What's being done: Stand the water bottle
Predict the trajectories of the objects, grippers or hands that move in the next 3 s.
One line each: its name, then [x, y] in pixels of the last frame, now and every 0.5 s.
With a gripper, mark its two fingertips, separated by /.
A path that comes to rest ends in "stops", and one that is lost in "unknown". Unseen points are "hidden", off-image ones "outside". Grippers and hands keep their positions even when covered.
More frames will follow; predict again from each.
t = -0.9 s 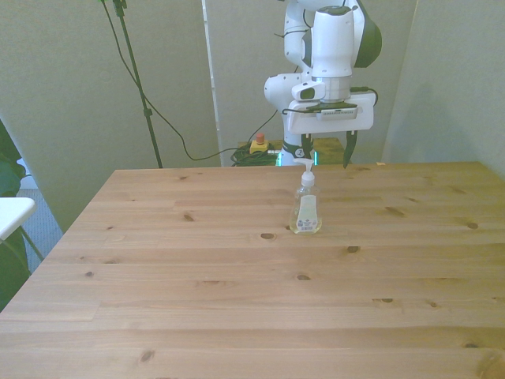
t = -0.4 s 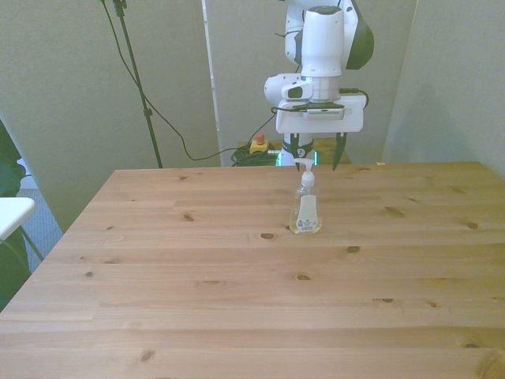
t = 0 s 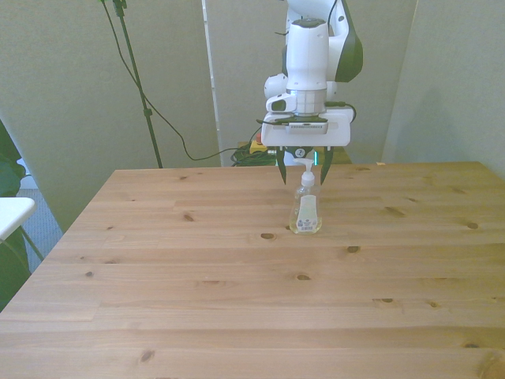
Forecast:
clear soap pump bottle: [306, 201] [306, 201] [306, 201] [307, 225] [307, 242] [307, 255] [307, 265]
robot gripper: [286, 185]/[321, 185] [293, 195]/[317, 195] [301, 200]/[313, 201] [302, 211]/[305, 211] [303, 213]/[308, 213] [304, 212]/[314, 212] [305, 211]/[319, 212]

